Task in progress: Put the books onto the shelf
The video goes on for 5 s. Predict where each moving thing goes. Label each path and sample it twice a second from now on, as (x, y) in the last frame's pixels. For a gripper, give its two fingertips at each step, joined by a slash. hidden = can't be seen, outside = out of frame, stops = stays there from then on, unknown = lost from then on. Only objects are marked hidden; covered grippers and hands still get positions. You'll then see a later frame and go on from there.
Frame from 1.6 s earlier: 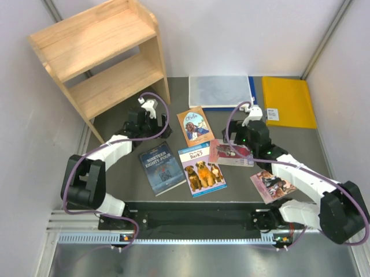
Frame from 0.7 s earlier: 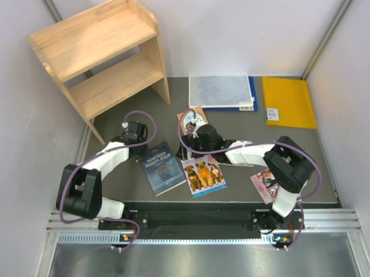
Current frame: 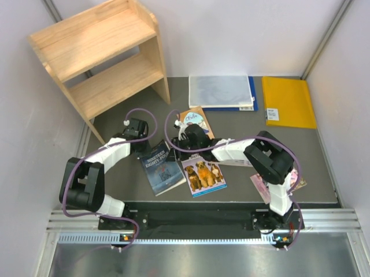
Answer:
dark blue Nineteen Eighty-Four book: (162, 167) (166, 159) (169, 151) (171, 142) (169, 133) (168, 131) (167, 129) (169, 123) (168, 108) (169, 78) (160, 41)
Why Do Dogs Bark book: (202, 169) (205, 168) (208, 167) (211, 166) stops
robot's left gripper: (150, 157)/(150, 157) (150, 156)/(150, 156) (137, 151)/(154, 145) (138, 159)/(153, 153) (152, 155)/(162, 150) (162, 157)/(168, 154) (163, 154)/(164, 153) (160, 146)/(162, 146) (160, 131)/(162, 131) (160, 110)/(162, 110) (147, 66)/(150, 66)
robot's right gripper: (165, 161)/(169, 160) (157, 163)/(161, 162) (161, 162)/(161, 162) (172, 135)/(172, 135) (168, 130)/(168, 130) (167, 128)/(167, 128) (166, 127)/(166, 127) (168, 124)/(173, 123) (181, 119)/(187, 118) (187, 128)/(193, 127) (196, 130)/(205, 128)

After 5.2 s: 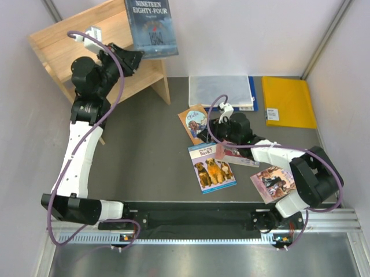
dark blue Nineteen Eighty-Four book: (151, 22) (112, 12) (117, 17) (128, 24) (128, 24) (127, 24) (128, 21) (127, 24) stops
robot's left gripper: (140, 51)/(142, 50) (111, 36)/(111, 34) (117, 41)/(116, 39) (127, 45)/(127, 43) (126, 44)/(126, 41) (123, 41)/(122, 31) (114, 26)/(116, 8) (120, 43)/(128, 27) (105, 47)/(119, 32) (144, 80)/(162, 78) (192, 143)/(206, 148)
robot's right gripper: (198, 135)/(207, 132) (199, 141)/(209, 138) (199, 142)/(209, 139) (199, 143)/(209, 140) (199, 143)/(208, 140) (199, 145)/(209, 142) (199, 146)/(208, 143) (198, 146)/(208, 143) (198, 146)/(208, 143) (208, 142)/(219, 140) (241, 149)/(250, 154)

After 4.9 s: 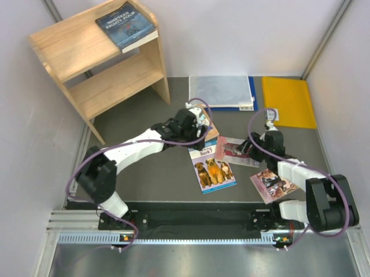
red and pink illustrated book: (238, 152) (238, 152) (238, 152) (236, 151) (237, 141) (237, 126) (229, 122) (215, 134) (214, 126) (215, 121) (216, 120)
robot's left gripper: (188, 141)/(203, 145) (212, 144)/(212, 144) (220, 147)/(220, 147) (224, 146)/(224, 146) (223, 145)/(225, 146) (203, 134)/(218, 145) (187, 129)/(200, 137) (196, 125)/(206, 134) (198, 128)/(206, 136) (199, 132)/(205, 137) (202, 134)/(202, 135)
robot's right gripper: (237, 148)/(247, 152) (252, 145)/(260, 151) (253, 150)/(261, 157) (249, 148)/(255, 153) (249, 145)/(249, 145) (249, 114)/(249, 114) (238, 103)/(238, 103) (220, 126)/(220, 126) (219, 111)/(219, 111) (220, 107)/(220, 107) (221, 106)/(221, 106)

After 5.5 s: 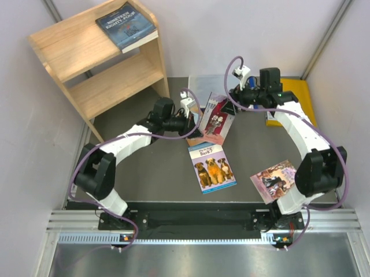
red and pink illustrated book: (217, 119) (210, 68) (170, 20) (135, 8) (117, 15) (123, 20) (126, 27) (126, 28) (125, 31) (125, 30) (125, 25)
robot's left gripper: (202, 134)/(202, 134) (200, 97)/(200, 97) (170, 33)/(170, 33) (139, 30)/(139, 30) (129, 40)/(129, 40) (131, 42)/(131, 42) (129, 44)/(128, 40) (130, 43)/(129, 33) (131, 48)/(129, 39) (133, 53)/(133, 53) (133, 51)/(133, 51)
robot's right gripper: (221, 109)/(228, 102) (237, 106)/(254, 98) (223, 125)/(239, 118) (219, 130)/(235, 123) (219, 130)/(235, 124) (219, 132)/(234, 125) (217, 133)/(233, 126) (217, 134)/(232, 127) (216, 134)/(232, 127) (216, 137)/(231, 130) (213, 137)/(228, 130)

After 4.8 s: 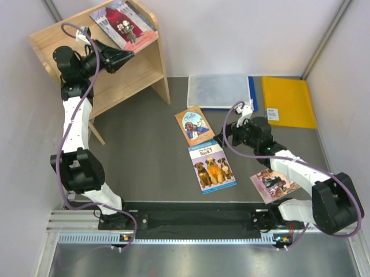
red and pink illustrated book: (124, 25) (127, 27) (130, 32) (130, 32) (130, 32) (130, 32) (130, 32) (130, 32) (130, 31) (128, 28) (126, 27)
robot's left gripper: (133, 52)/(133, 52) (133, 50)/(133, 50) (135, 52)/(133, 46) (135, 52)/(131, 40) (133, 55)/(134, 43) (124, 67)/(133, 57) (120, 66)/(120, 66) (156, 57)/(156, 57) (149, 58)/(149, 58) (142, 53)/(142, 53) (140, 54)/(140, 54)
robot's right gripper: (214, 137)/(229, 130) (212, 138)/(227, 131) (207, 137)/(222, 130) (189, 83)/(191, 82) (177, 88)/(177, 88) (182, 99)/(182, 99) (204, 125)/(204, 125) (226, 130)/(226, 130) (230, 130)/(230, 130) (229, 130)/(229, 130) (228, 134)/(228, 134)

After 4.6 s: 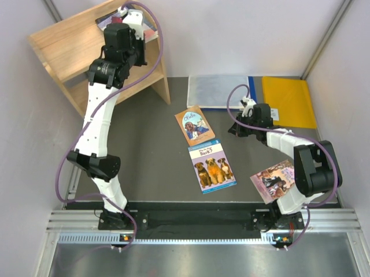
Why Do Dogs Bark book: (212, 166) (212, 166) (212, 166) (212, 166) (212, 166) (212, 166) (212, 165) (210, 165) (207, 151) (203, 135) (201, 129)
robot's left gripper: (142, 53)/(142, 53) (140, 53)/(140, 53) (160, 63)/(160, 63) (93, 44)/(93, 44) (163, 132)/(163, 132) (194, 159)/(194, 159) (204, 160)/(204, 160) (206, 159)/(206, 159) (189, 147)/(201, 149) (179, 157)/(190, 158) (181, 148)/(192, 149)
robot's right gripper: (229, 131)/(229, 131) (228, 135)/(228, 135) (228, 136)/(228, 136) (229, 141)/(229, 141) (227, 150)/(233, 151) (219, 157)/(226, 157) (218, 156)/(224, 156) (214, 160)/(214, 160) (209, 155)/(209, 155) (206, 127)/(206, 127) (205, 124)/(205, 124)

